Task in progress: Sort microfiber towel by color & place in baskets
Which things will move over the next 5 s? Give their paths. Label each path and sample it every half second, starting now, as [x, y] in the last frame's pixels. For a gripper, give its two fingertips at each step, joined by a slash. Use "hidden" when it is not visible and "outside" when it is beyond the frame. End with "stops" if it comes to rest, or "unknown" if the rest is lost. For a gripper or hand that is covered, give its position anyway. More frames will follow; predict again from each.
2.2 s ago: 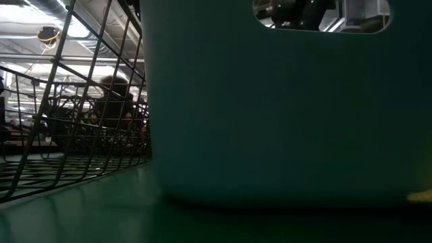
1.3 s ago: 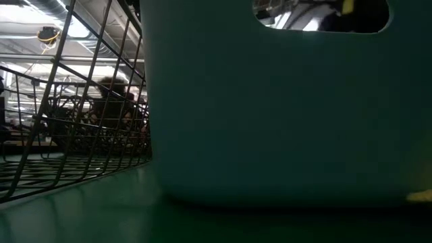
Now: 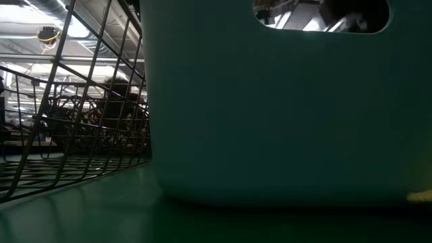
first green towel: hidden [341, 34] [332, 31] [321, 30] [317, 31] [316, 31] [312, 29] [309, 28] hidden hidden [140, 71]
right gripper: [358, 84]/[370, 84] outside outside outside outside outside outside outside outside outside [340, 44]/[354, 44]

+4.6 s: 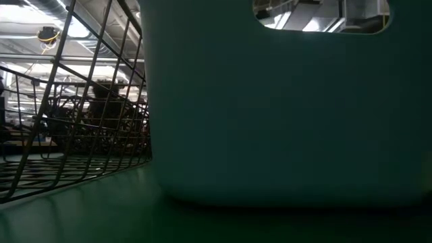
first green towel: hidden [140, 71] [136, 101] [134, 118] [130, 134] stops
second green towel: hidden hidden hidden hidden hidden hidden hidden hidden hidden [309, 43] [293, 38]
left gripper: outside [135, 10]/[143, 8] [131, 49]/[140, 46] [134, 66]/[147, 60] [129, 65]/[156, 53] [130, 62]/[157, 51] [134, 58]/[159, 47] [143, 47]/[165, 36] [149, 39]/[169, 28] outside outside
right gripper: outside [340, 44]/[354, 44] [334, 81]/[368, 81] [333, 84]/[367, 84] [331, 86]/[365, 86] [333, 96]/[365, 96] [344, 98]/[361, 98] [343, 88]/[354, 88] [323, 55]/[333, 55] [289, 3]/[297, 2] outside

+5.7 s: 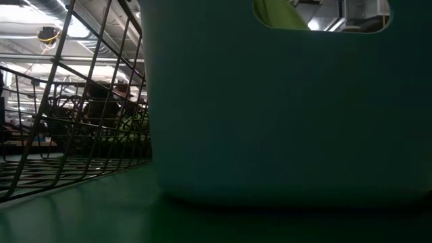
second green towel: [273, 34] [263, 32] [263, 30] [195, 37] [127, 44] [123, 88] [125, 100] [128, 105] [125, 119] [124, 122] [124, 123]
left gripper: outside outside outside outside outside [127, 42]/[136, 39] [132, 57]/[141, 53] [130, 54]/[139, 50] [104, 56]/[142, 35] [100, 57]/[144, 32] [101, 57]/[144, 32]
right gripper: outside outside outside outside [324, 39]/[339, 37] [334, 81]/[368, 81] [337, 101]/[371, 101] [337, 101]/[371, 101] [335, 101]/[357, 101] [329, 92]/[343, 92] [308, 50]/[318, 50]

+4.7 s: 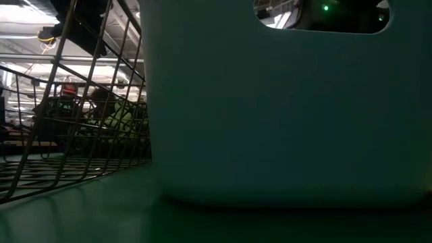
right gripper: [327, 88]/[339, 88] [292, 33]/[302, 33] [261, 18]/[273, 18] [244, 34]/[260, 34] [227, 50]/[247, 50] [227, 52]/[251, 52] [233, 59]/[260, 59] [236, 67]/[263, 67] [235, 64]/[262, 64] [233, 61]/[260, 61] [232, 58]/[259, 58]

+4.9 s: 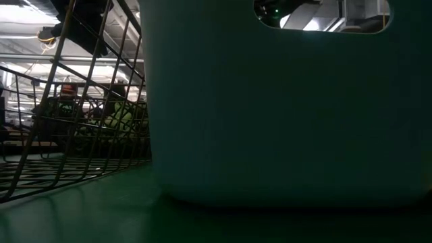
left gripper: [102, 57]/[144, 32] [102, 57]/[144, 32] [126, 38]/[159, 17] [147, 28]/[174, 10] outside outside outside outside outside outside outside
right gripper: [233, 61]/[260, 61] [226, 44]/[253, 44] [277, 17]/[301, 25] [329, 56]/[357, 54] [333, 86]/[362, 85] [340, 100]/[360, 100] [340, 93]/[353, 93] outside outside outside outside

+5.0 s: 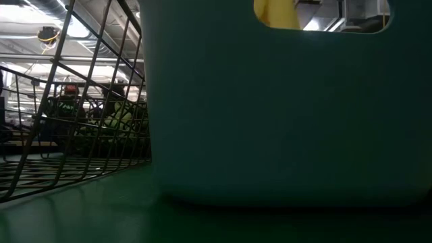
first yellow towel: [271, 24] [140, 22] [51, 50] [50, 75] [63, 99] [76, 124] [78, 127] stops
second yellow towel: hidden hidden hidden hidden hidden hidden hidden hidden [304, 33] [299, 28] [282, 24]
right gripper: outside [289, 14]/[312, 12] [305, 27]/[325, 19] [317, 49]/[335, 43] [328, 72]/[344, 69] [339, 95]/[353, 94] outside outside outside outside outside

